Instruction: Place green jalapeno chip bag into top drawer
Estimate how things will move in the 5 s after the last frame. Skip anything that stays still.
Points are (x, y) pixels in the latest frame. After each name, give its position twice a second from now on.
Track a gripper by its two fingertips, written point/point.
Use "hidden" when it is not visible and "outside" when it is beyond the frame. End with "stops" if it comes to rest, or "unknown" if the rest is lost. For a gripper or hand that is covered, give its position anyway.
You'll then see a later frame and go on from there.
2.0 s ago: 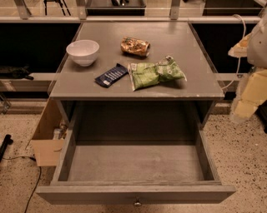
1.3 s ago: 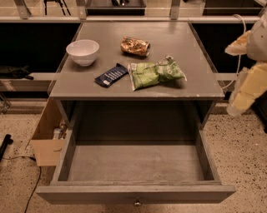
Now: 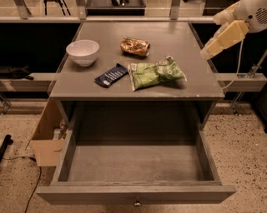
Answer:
robot gripper with yellow fingers: (203, 56)/(214, 19) (194, 56)/(207, 21) (181, 56)/(196, 23) (168, 57)/(185, 26) (162, 64)/(180, 36) (160, 72)/(177, 44) (159, 75)/(176, 47) (161, 76)/(179, 48) (162, 77)/(182, 49) (163, 80)/(183, 51) (163, 84)/(183, 55)

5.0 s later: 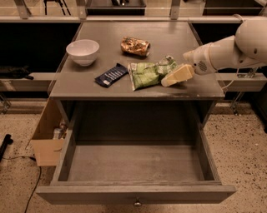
green jalapeno chip bag: (155, 74) (155, 74) (155, 73) (154, 72) (154, 72) (158, 70) (169, 60) (181, 65) (194, 89) (206, 114) (204, 122)
robot gripper with yellow fingers: (163, 84)/(183, 55) (163, 79)/(176, 61) (166, 74)/(173, 65) (169, 70)/(172, 67) (169, 70)/(172, 67) (173, 66)/(176, 62) (184, 52)/(188, 47) (199, 56)/(203, 50) (212, 79)/(217, 72) (226, 102)/(231, 95) (224, 110)/(229, 103)

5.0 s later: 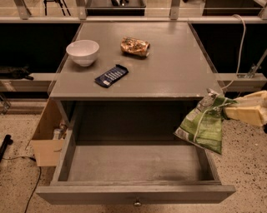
green jalapeno chip bag: (204, 122) (190, 135) (174, 154) (171, 151) (164, 143) (160, 141) (162, 144) (155, 149) (146, 154) (139, 158) (139, 158)
robot gripper with yellow fingers: (224, 110)/(229, 103) (206, 124)/(211, 116) (187, 142)/(191, 136) (184, 140)/(188, 134) (176, 132)/(180, 127) (172, 130)/(175, 126) (173, 133)/(176, 129) (166, 138)/(170, 134) (159, 145)/(162, 141) (154, 151)/(157, 146) (154, 151)/(157, 146)

